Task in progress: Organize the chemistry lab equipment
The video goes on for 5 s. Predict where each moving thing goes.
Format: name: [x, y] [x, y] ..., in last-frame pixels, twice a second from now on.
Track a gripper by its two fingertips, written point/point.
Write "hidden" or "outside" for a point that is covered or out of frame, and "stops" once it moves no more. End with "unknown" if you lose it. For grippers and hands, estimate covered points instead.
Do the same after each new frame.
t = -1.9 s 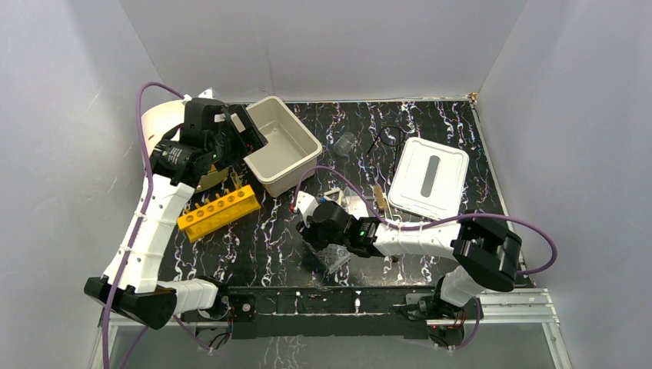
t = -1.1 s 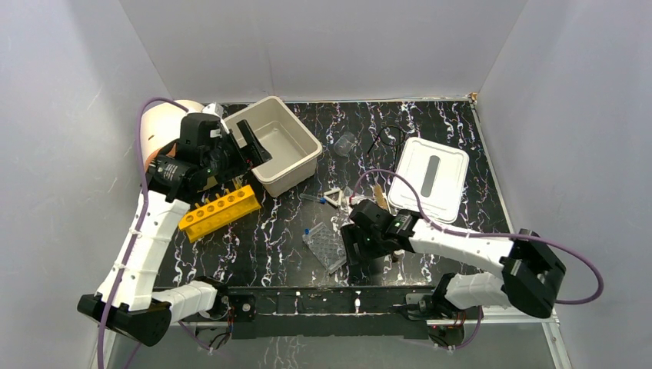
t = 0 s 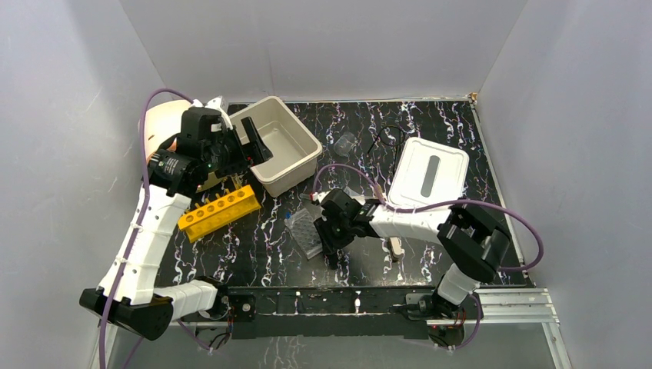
blue-capped test tube: [312, 198] [312, 198] [312, 198] [312, 198] [312, 198] [312, 198] [321, 197] [328, 189] [321, 183] [321, 183] [323, 175]
robot's left gripper: [243, 164]/[271, 153] [240, 160]/[269, 150] [236, 156]/[265, 142] [235, 154]/[262, 139] [236, 150]/[264, 137] [234, 151]/[263, 138] [255, 154]/[281, 142] [300, 170]/[319, 159] [316, 178]/[324, 172] [319, 179]/[321, 177] [322, 169]/[324, 167]
robot's right gripper: [324, 251]/[331, 247] [318, 234]/[330, 226] [315, 202]/[325, 196] [312, 202]/[319, 194] [314, 204]/[321, 196] [317, 202]/[318, 201] [337, 207]/[338, 205] [332, 195]/[334, 194] [327, 190]/[329, 189] [326, 191]/[328, 189] [322, 175]/[339, 172]

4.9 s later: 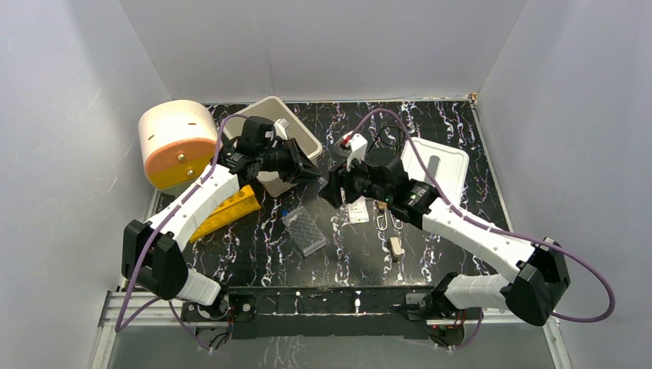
blue-capped test tube: [322, 180] [329, 157] [334, 146] [333, 142] [332, 143] [333, 146] [332, 166] hidden hidden hidden hidden
robot's left gripper: [320, 176]/[323, 174] [327, 149]/[328, 146] [327, 137]/[327, 134] [326, 136]/[326, 133] [325, 137]/[325, 134] [320, 148]/[321, 133] [261, 138]/[279, 124] [228, 137]/[250, 123] [212, 129]/[237, 116] stops
robot's right gripper: [320, 191]/[334, 182] [322, 153]/[332, 161] [345, 137]/[348, 143] [340, 141]/[343, 146] [340, 141]/[342, 145] [342, 146]/[344, 147] [340, 164]/[342, 164] [305, 207]/[307, 205] [289, 217]/[291, 216] stops

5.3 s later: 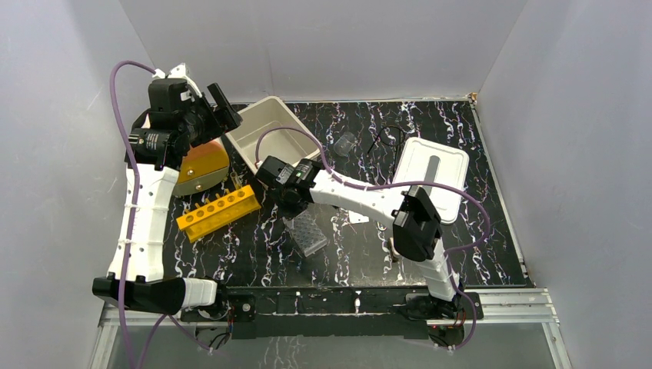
robot's left gripper: [214, 130]/[240, 117] [215, 131]/[240, 119] [215, 131]/[240, 119] [215, 132]/[241, 119] [216, 133]/[241, 121] [216, 133]/[242, 121] [216, 134]/[242, 121] [216, 133]/[242, 120] [233, 134]/[261, 124] [257, 137]/[282, 126] [252, 123]/[278, 112]
robot's right gripper: [290, 217]/[293, 216] [290, 218]/[293, 216] [285, 218]/[292, 213] [282, 221]/[290, 215] [287, 226]/[299, 219] [290, 223]/[293, 221] [287, 220]/[291, 217] [295, 198]/[306, 192] [357, 175]/[377, 173] [397, 138]/[418, 144] [398, 142]/[403, 144]

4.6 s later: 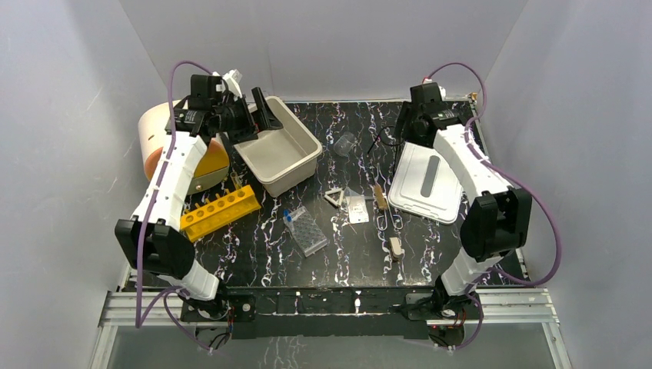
black wire tripod stand: [387, 143] [383, 142] [378, 126] [356, 81] [284, 95] [269, 132] [273, 139] [272, 137] [272, 130] stops
robot's left gripper: [257, 136]/[282, 125] [252, 123]/[278, 112] [249, 122]/[276, 112] [236, 122]/[264, 110] [208, 138]/[236, 120] [209, 142]/[236, 122] [212, 149]/[239, 129] [211, 151]/[239, 131] [212, 153]/[241, 134] [214, 150]/[245, 137] [243, 141]/[268, 131]
robot's right gripper: [398, 137]/[418, 143] [398, 142]/[401, 143] [396, 127]/[396, 127] [374, 73]/[375, 73] [281, 99]/[281, 98] [279, 127]/[280, 127] [284, 136]/[284, 136] [275, 130]/[280, 129] [267, 123]/[284, 118] [305, 90]/[327, 87] [374, 181]/[395, 179]

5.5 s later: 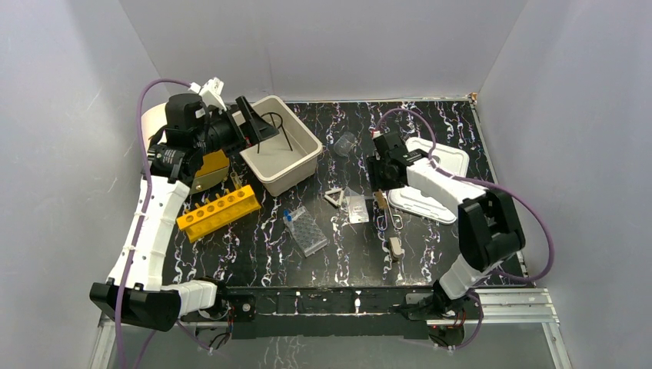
brown test tube brush: [378, 191] [378, 191] [378, 187] [366, 163] [310, 121] [268, 156] [265, 162] stops
robot's left gripper: [255, 141]/[278, 130] [256, 143]/[279, 131] [256, 143]/[278, 131] [253, 143]/[276, 130] [243, 142]/[265, 126] [223, 145]/[248, 127] [223, 147]/[249, 130] [222, 144]/[249, 127] [222, 140]/[250, 124] [228, 139]/[256, 124] [231, 138]/[259, 123]
robot's right gripper: [373, 189]/[387, 187] [374, 179]/[378, 179] [376, 177]/[376, 177] [364, 148]/[364, 148] [297, 98]/[297, 98] [258, 144]/[258, 144] [260, 153]/[260, 153] [253, 153]/[263, 150] [294, 99]/[314, 99] [337, 118]/[361, 127] [340, 137]/[362, 146]

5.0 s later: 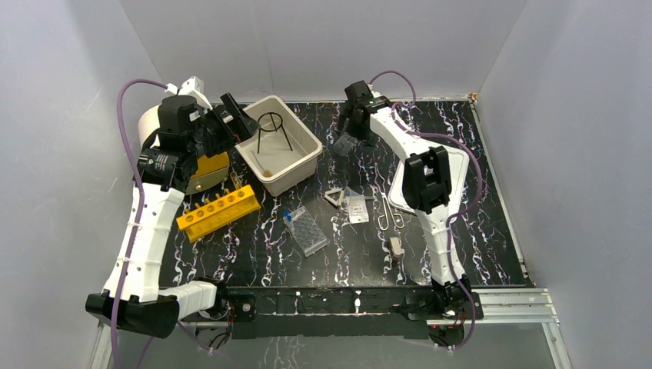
clear plastic beaker: [345, 144] [345, 144] [345, 147] [348, 139] [352, 120] [346, 138] [337, 153] [333, 161] [330, 166] [327, 171] [326, 173]
robot's left gripper: [230, 138]/[258, 123] [231, 138]/[259, 124] [231, 138]/[259, 124] [240, 139]/[266, 125] [281, 126]/[295, 105] [315, 132]/[326, 111] [320, 142]/[325, 136] [320, 154]/[324, 151] [321, 158]/[323, 157] [322, 167]/[323, 168] [313, 159]/[314, 160]
robot's right gripper: [341, 135]/[364, 144] [335, 142]/[356, 150] [339, 149]/[353, 153] [344, 143]/[360, 143] [344, 129]/[359, 121] [336, 155]/[345, 139] [328, 170]/[333, 152] [326, 178]/[329, 161] [324, 180]/[325, 164] [323, 187]/[324, 171] [322, 188]/[328, 163]

